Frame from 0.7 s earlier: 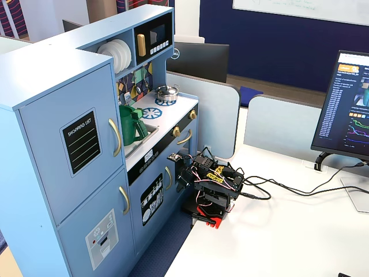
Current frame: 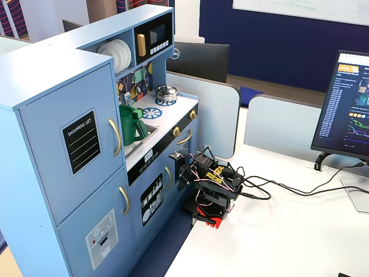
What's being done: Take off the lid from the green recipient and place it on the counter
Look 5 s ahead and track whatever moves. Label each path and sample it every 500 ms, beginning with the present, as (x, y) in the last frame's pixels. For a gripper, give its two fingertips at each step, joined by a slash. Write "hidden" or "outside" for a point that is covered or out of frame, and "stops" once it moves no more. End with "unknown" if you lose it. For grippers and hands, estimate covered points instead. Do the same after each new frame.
green lid: (126, 112) (126, 112) (126, 112) (126, 112) (126, 112) (126, 110) (131, 103) (141, 103) (150, 107) (159, 112) (159, 115)
black robot gripper: (179, 191)/(178, 189) (159, 157)/(163, 150) (138, 123)/(149, 111) (133, 121)/(141, 110) (128, 119)/(137, 109) (130, 115)/(138, 107) (138, 106)/(145, 101) (147, 105)/(154, 101) (156, 110)/(163, 106) (164, 114)/(171, 111) (158, 119)/(171, 115)

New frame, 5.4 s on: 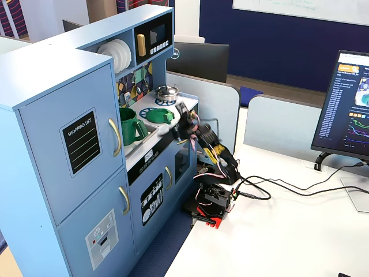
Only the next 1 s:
black robot gripper: (161, 136)/(172, 127) (162, 177)/(166, 173) (166, 186)/(167, 183)

